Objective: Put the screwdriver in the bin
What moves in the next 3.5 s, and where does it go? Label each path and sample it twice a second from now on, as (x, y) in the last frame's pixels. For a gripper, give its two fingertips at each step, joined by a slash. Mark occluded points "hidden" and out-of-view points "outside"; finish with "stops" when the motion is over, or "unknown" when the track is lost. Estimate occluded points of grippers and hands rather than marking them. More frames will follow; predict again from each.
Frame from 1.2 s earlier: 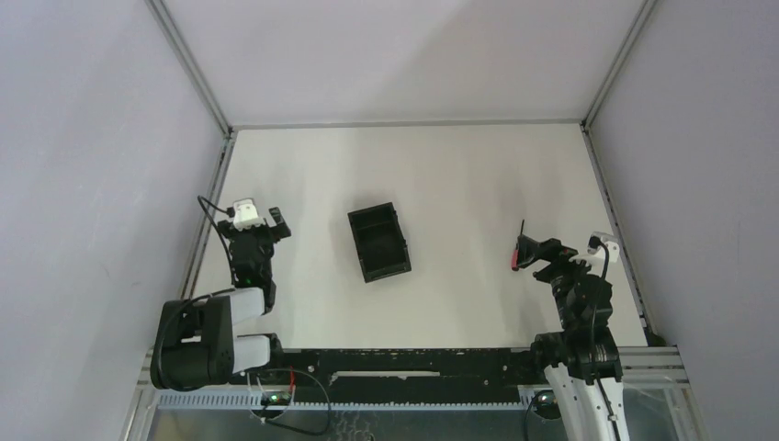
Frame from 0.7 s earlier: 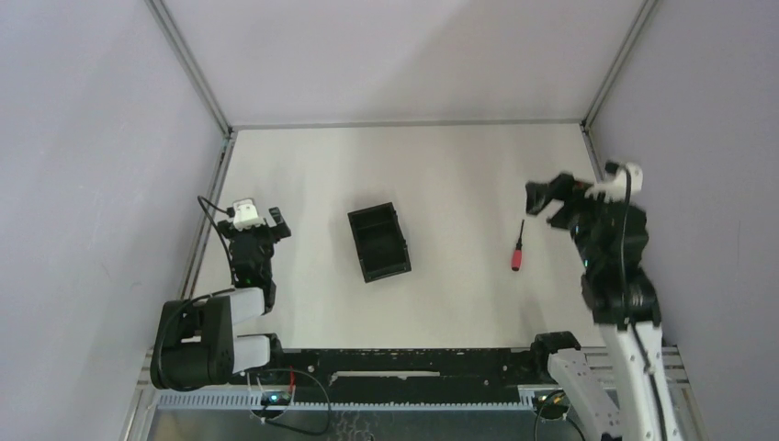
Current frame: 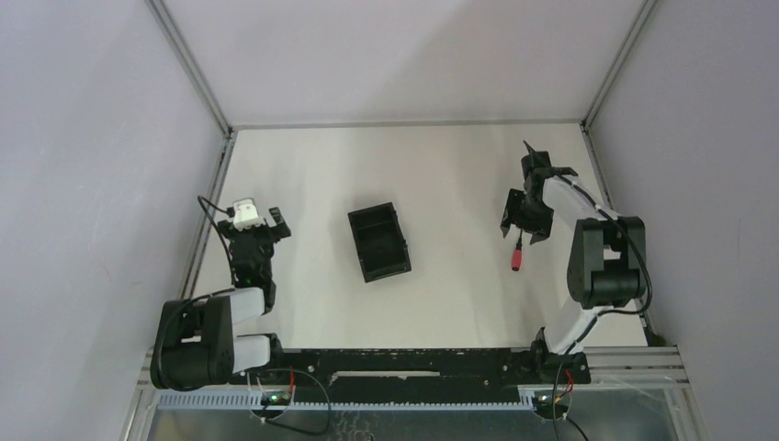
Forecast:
red-handled screwdriver: (519, 247) (518, 240) (533, 195) (422, 202) (382, 237) (382, 248) stops
right gripper: (504, 236)/(532, 244) (514, 240)/(522, 241) (529, 194)/(538, 195) (419, 203)/(427, 199) (378, 239)/(385, 233) (371, 246)/(379, 239) (380, 232)/(397, 221) (465, 244)/(488, 242)

